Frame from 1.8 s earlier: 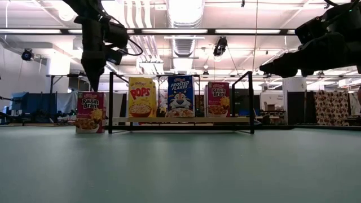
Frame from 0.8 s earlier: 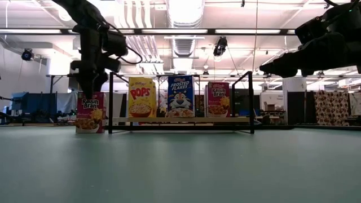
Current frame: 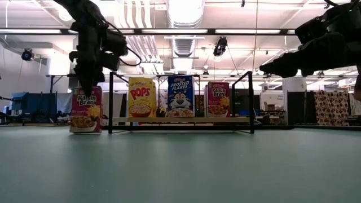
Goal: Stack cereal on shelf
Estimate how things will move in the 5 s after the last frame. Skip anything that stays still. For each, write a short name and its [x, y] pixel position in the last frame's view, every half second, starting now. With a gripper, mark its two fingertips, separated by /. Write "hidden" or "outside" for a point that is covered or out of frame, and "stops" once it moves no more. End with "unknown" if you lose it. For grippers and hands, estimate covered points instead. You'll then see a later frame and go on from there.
purple Raisin Bran cereal box: [86, 110] [93, 104] [117, 99] [127, 84] [151, 78] [173, 93] [181, 98] [191, 97] [193, 104] [193, 105] [197, 107]
wooden shelf with black metal frame: [181, 110] [181, 110] [198, 109] stops
robot's left gripper: [91, 100]/[89, 98] [96, 92]/[94, 89] [118, 85]/[115, 83] [124, 71]/[121, 67] [146, 65]/[144, 61] [167, 80]/[166, 78] [178, 85]/[177, 85] [189, 80]/[188, 79] [191, 90]/[190, 90] stops

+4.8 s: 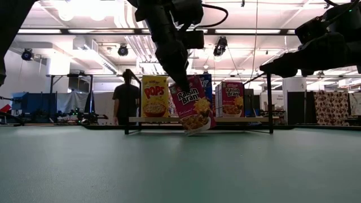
purple Raisin Bran cereal box: [193, 105] [202, 109] stops
robot's left gripper: [189, 91]/[188, 91] [187, 89]/[186, 89] [166, 77]/[171, 71] [139, 66]/[157, 55] [125, 72]/[140, 68] [125, 78]/[133, 78] [125, 64]/[133, 64] [124, 68]/[132, 69] [126, 73]/[133, 74] [128, 74]/[133, 75] [129, 74]/[132, 75]

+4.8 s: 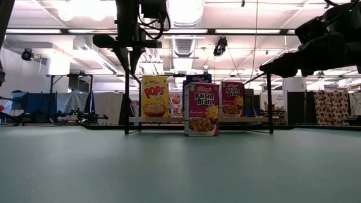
wooden shelf with black metal frame: [198, 109] [198, 109] [196, 109] [194, 109] [192, 109] stops
robot's left gripper: [129, 74]/[132, 75] [128, 74]/[131, 75] [126, 75]/[129, 75] [123, 74]/[126, 74] [120, 73]/[123, 73] [120, 70]/[122, 71] [121, 66]/[126, 66] [109, 48]/[117, 47] [91, 50]/[97, 47] [93, 54]/[98, 51] [88, 70]/[92, 67]

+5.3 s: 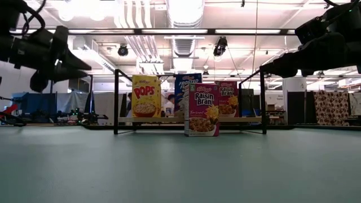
robot's left gripper: [87, 75]/[90, 70] [87, 68]/[89, 63] stops
robot's right gripper: [274, 64]/[261, 69] [274, 64]/[261, 69] [274, 65]/[261, 70] [273, 44]/[260, 55] [250, 55]/[257, 67] [231, 68]/[248, 85] [230, 57]/[248, 69] [215, 50]/[237, 63] [198, 62]/[224, 72] [190, 69]/[220, 79] [188, 78]/[219, 88]

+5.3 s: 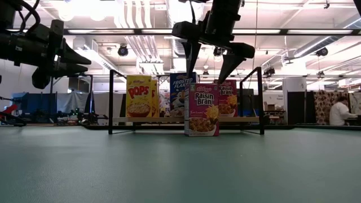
robot's right gripper: [187, 78]/[217, 87] [185, 85]/[214, 92] [183, 86]/[212, 93] [186, 79]/[210, 84] [194, 79]/[203, 82] [199, 84]/[204, 87] [199, 92]/[202, 96] [199, 95]/[202, 98] [198, 98]/[200, 100] [199, 99]/[200, 100] [202, 98]/[203, 100]

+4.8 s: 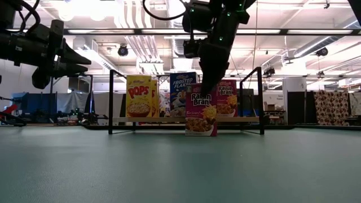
purple Raisin Bran cereal box: [201, 109] [216, 99] [228, 88] [232, 92] [230, 94] stops
robot's right gripper: [199, 99]/[201, 100] [213, 90]/[215, 92] [229, 75]/[229, 76] [232, 86]/[233, 87] [231, 86]/[231, 87] [230, 86]/[231, 87] [232, 82]/[233, 82] [237, 67]/[243, 68] [249, 67]/[261, 68] [244, 48]/[256, 55] [242, 36]/[250, 46]

